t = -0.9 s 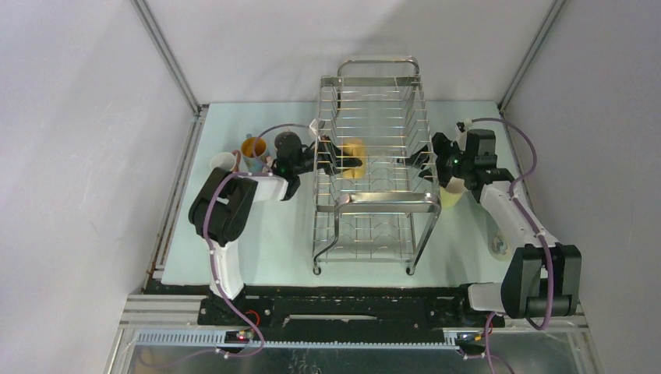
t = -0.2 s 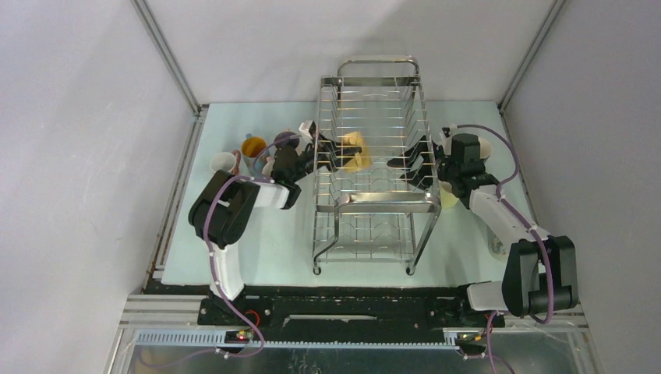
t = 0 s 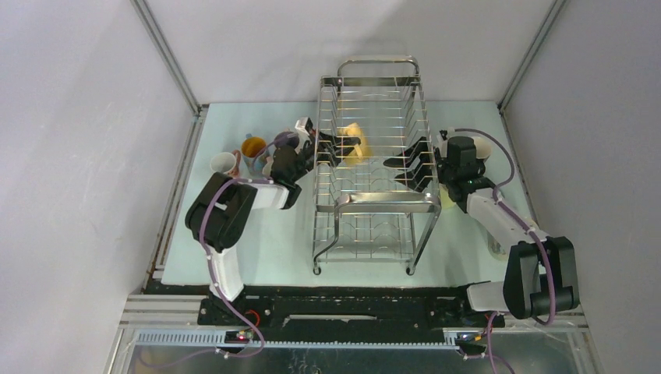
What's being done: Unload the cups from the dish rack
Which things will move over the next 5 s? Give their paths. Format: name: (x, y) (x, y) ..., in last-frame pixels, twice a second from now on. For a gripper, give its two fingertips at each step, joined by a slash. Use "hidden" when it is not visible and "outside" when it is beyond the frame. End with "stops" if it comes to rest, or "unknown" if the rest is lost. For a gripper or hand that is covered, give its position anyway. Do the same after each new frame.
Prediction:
yellow mug: (355, 145) (358, 146) (360, 148) (363, 150) (365, 153) (367, 153) (369, 154) (371, 156) (376, 157) (385, 157) (395, 165)
robot's left gripper: (359, 139)/(359, 139) (359, 134)/(359, 134) (362, 137)/(362, 137) (367, 141)/(367, 141) (366, 145)/(366, 145) (366, 144)/(366, 144) (368, 150)/(368, 150) (372, 156)/(369, 149) (374, 163)/(367, 147) (358, 167)/(356, 149) (336, 176)/(340, 159)
robot's right gripper: (385, 163)/(394, 177) (383, 153)/(388, 169) (384, 150)/(384, 166) (379, 149)/(378, 164) (376, 149)/(374, 161) (378, 146)/(376, 152) (379, 146)/(379, 146) (381, 146)/(381, 146) (386, 148)/(386, 148) (394, 148)/(394, 148) (408, 156)/(408, 156)

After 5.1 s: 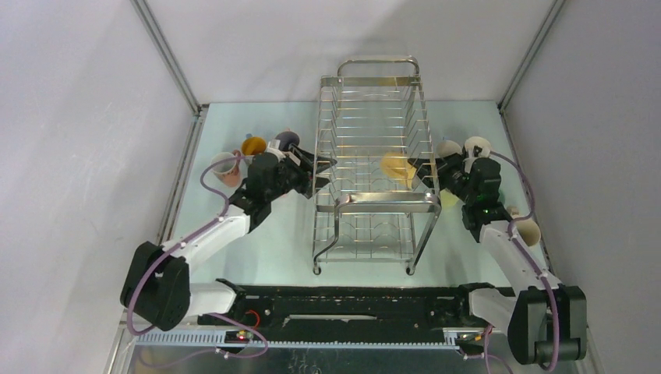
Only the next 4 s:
yellow mug: (399, 170) (420, 174) (442, 198) (459, 225) stops
robot's left gripper: (329, 178)/(334, 161) (309, 181)/(321, 167) (292, 184)/(313, 176) (286, 187)/(309, 183) (286, 189)/(310, 186) (288, 190)/(311, 187) (287, 190)/(311, 188) (275, 185)/(301, 183) (247, 158)/(278, 157)
robot's right gripper: (410, 161)/(410, 161) (428, 163)/(428, 163) (444, 191)/(444, 191) (451, 215)/(451, 215) (450, 221)/(450, 221) (452, 223)/(452, 223) (444, 218)/(454, 223) (439, 194)/(466, 209) (451, 146)/(477, 159)

